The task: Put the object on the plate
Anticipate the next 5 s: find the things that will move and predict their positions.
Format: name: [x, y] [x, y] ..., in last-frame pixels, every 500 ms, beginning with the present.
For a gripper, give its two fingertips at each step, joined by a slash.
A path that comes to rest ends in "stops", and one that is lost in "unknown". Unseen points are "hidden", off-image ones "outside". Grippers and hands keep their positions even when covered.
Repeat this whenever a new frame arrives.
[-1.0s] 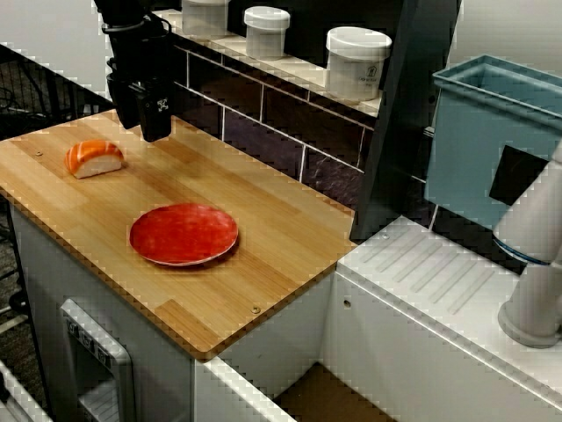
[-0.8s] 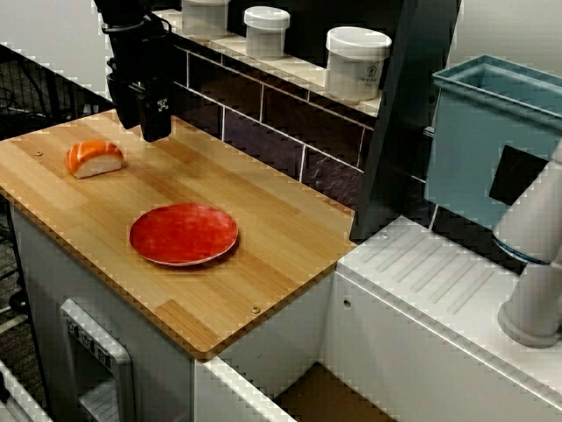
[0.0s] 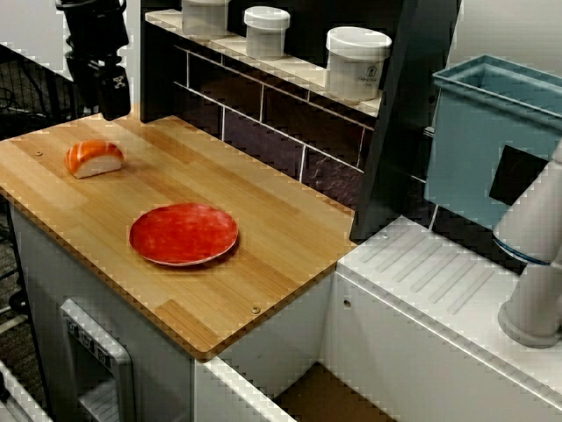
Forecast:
orange and white salmon sushi: [94, 159] [94, 159] [94, 159] [94, 159] [94, 160] [117, 137] [141, 171] [155, 206] [162, 221] [169, 232] [169, 227]
black robot gripper: [118, 118]/[90, 105] [104, 141]/[78, 126] [102, 154]/[76, 136] [103, 162]/[80, 144] [102, 163]/[81, 145] [125, 139]/[104, 123] [148, 175]/[128, 156] [162, 212]/[142, 189] [171, 229]/[149, 204] [177, 239]/[153, 213] [172, 225]/[147, 202]

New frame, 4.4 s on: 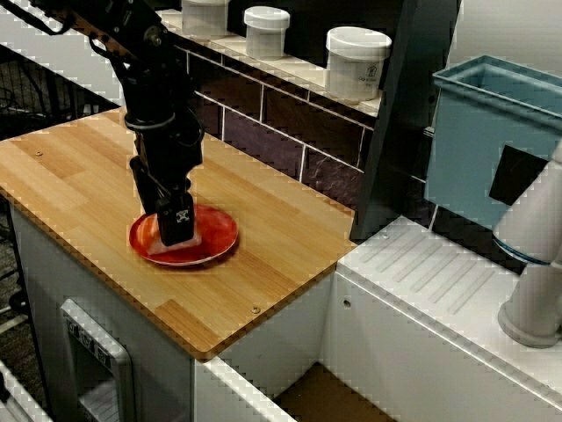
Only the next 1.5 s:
orange and white salmon sushi: [169, 233] [169, 228] [169, 223] [169, 218]
black robot gripper: [178, 242]/[155, 215] [173, 228]/[148, 204] [168, 214]/[142, 192] [163, 201]/[136, 181]

